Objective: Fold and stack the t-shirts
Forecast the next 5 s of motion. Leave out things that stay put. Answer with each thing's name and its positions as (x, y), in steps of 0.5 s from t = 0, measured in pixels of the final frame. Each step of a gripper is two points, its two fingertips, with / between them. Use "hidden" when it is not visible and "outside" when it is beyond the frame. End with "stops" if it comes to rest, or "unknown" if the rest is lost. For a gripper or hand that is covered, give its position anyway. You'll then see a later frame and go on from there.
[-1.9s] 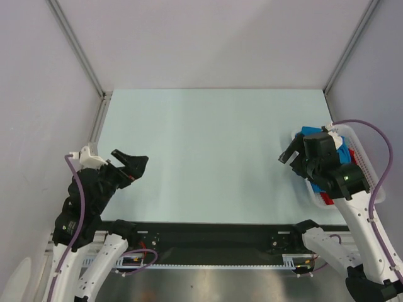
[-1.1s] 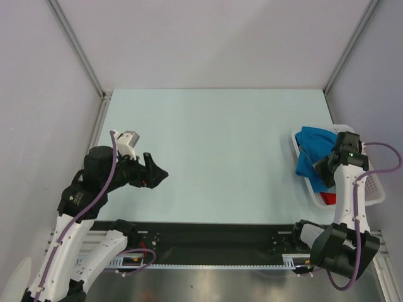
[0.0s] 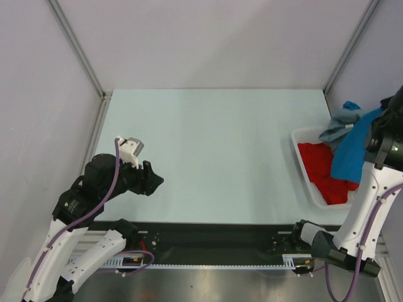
blue t-shirt: (359, 143) (370, 125) (360, 121) (316, 132) (232, 161) (225, 167) (225, 167) (225, 167) (225, 167) (225, 161) (223, 124)
grey t-shirt: (341, 128) (350, 137) (350, 160) (344, 153) (341, 150) stops
robot's left gripper: (151, 173)/(163, 178) (153, 174)/(165, 179) (154, 174)/(166, 178) (152, 171)/(165, 175) (135, 163)/(155, 167) (171, 153)/(185, 156) (203, 151)/(215, 152) (207, 144)/(220, 144) (213, 146)/(215, 146) (207, 135)/(207, 135) (182, 89)/(182, 89)
robot's right gripper: outside outside outside outside (189, 66)/(199, 76) (252, 161)/(258, 165) (257, 183)/(271, 192) (253, 185)/(267, 194) (251, 185)/(264, 191) (262, 178)/(262, 178) (278, 102)/(278, 102)

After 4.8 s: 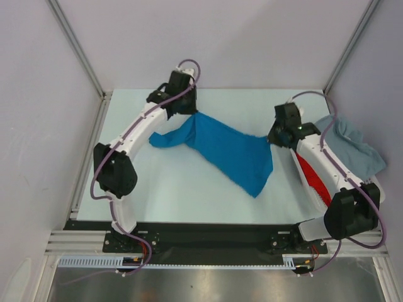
blue t-shirt: (225, 149) (218, 73) (212, 137) (223, 159) (223, 160) (223, 160) (223, 160) (224, 159) (226, 143) (216, 99) (202, 119)
robot's left gripper: (195, 110)/(195, 110) (166, 43)/(166, 43) (147, 120)/(155, 119) (146, 161)/(161, 156) (199, 150)/(214, 149) (180, 138)/(196, 138) (183, 140)/(195, 140) (190, 139)/(191, 139) (185, 117)/(185, 117) (155, 55)/(155, 55) (131, 68)/(131, 68)
robot's right gripper: (271, 140)/(271, 140) (287, 48)/(287, 48) (269, 135)/(269, 135) (248, 189)/(265, 191) (252, 165)/(266, 170) (245, 148)/(263, 151) (257, 145)/(275, 146) (254, 145)/(265, 146) (262, 125)/(262, 125) (278, 83)/(278, 83) (282, 77)/(282, 77)

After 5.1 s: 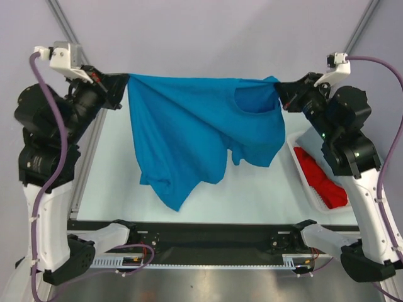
blue t-shirt: (199, 127) (193, 132) (202, 150) (204, 145) stops
robot's left gripper: (125, 73)/(125, 73) (109, 82)/(109, 82) (165, 94)/(167, 94) (140, 102)/(157, 101) (154, 185)/(167, 182) (153, 207)/(160, 203) (157, 210)/(165, 206) (158, 211)/(166, 207) (163, 206)/(163, 206) (151, 195)/(151, 195) (148, 197)/(148, 197)
robot's right gripper: (277, 83)/(277, 83) (273, 109)/(273, 109) (258, 108)/(260, 109) (259, 119)/(274, 122) (255, 169)/(264, 170) (254, 179)/(262, 180) (255, 182)/(262, 184) (256, 182)/(263, 184) (258, 182)/(267, 184) (263, 189)/(268, 190) (265, 187)/(273, 190)

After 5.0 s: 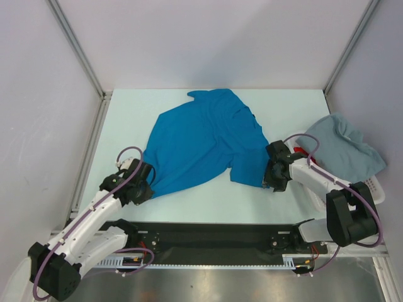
blue t-shirt: (206, 143) (206, 143) (206, 143) (206, 141) (217, 131) (237, 115) (226, 113) (224, 105) (240, 134) (240, 179) (217, 178)
robot's left gripper: (148, 197)/(148, 197) (147, 197)/(147, 197) (147, 196)/(147, 196) (147, 189)/(147, 189) (144, 152)/(144, 152) (135, 98)/(135, 98) (108, 81)/(108, 81) (113, 82)/(113, 82) (69, 110)/(69, 110) (78, 115)/(78, 115) (134, 131)/(134, 131)
robot's right gripper: (265, 187)/(274, 190) (266, 184)/(274, 187) (267, 183)/(270, 184) (271, 174)/(271, 174) (281, 114)/(281, 114) (322, 35)/(322, 35) (316, 9)/(316, 9) outside (397, 42)/(397, 42) (366, 38)/(366, 38) (261, 72)/(261, 72)

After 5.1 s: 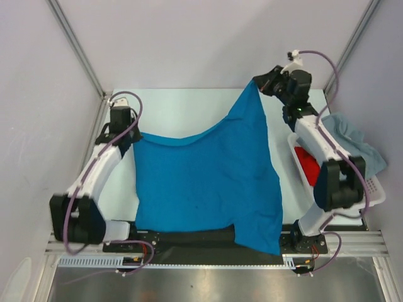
blue t-shirt: (213, 177) (210, 164) (210, 164) (208, 168) (208, 172) (207, 175) stops
robot's left gripper: (135, 134)/(135, 134) (135, 124)/(135, 124) (133, 126)/(133, 126) (136, 135)/(136, 135) (135, 143)/(135, 143) (134, 149)/(134, 149) (120, 154)/(134, 148) (131, 147)/(140, 143) (132, 146)/(140, 141) (134, 149)/(140, 146) (134, 149)/(137, 148)
robot's right gripper: (254, 78)/(254, 78) (246, 81)/(246, 81) (249, 80)/(249, 80) (257, 97)/(257, 97) (263, 120)/(263, 120) (269, 128)/(269, 128) (268, 140)/(280, 146) (262, 131)/(269, 134) (257, 131)/(267, 133) (259, 130)/(265, 132) (266, 129)/(266, 129)

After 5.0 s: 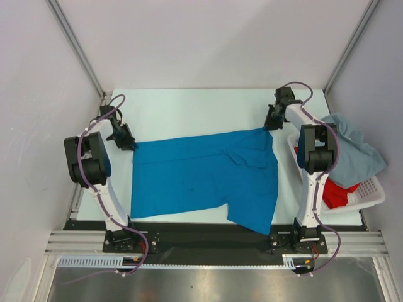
blue t-shirt: (207, 176) (207, 176) (207, 173) (206, 168) (205, 162) (205, 159) stops
robot's left gripper: (134, 149)/(137, 148) (125, 143)/(136, 137) (133, 145)/(141, 141) (138, 144)/(138, 144) (132, 133)/(133, 131) (117, 135)/(130, 127) (182, 147)/(189, 145) (190, 148)/(196, 146) (213, 144)/(218, 143) (215, 138)/(223, 138) (222, 136)/(229, 137)
robot's right gripper: (266, 130)/(266, 130) (264, 122)/(274, 125) (262, 124)/(272, 127) (265, 129)/(265, 129) (260, 113)/(261, 114) (264, 108)/(275, 112) (257, 140)/(264, 142) (257, 146)/(261, 147) (259, 148)/(259, 148) (254, 132)/(254, 132) (248, 120)/(248, 120)

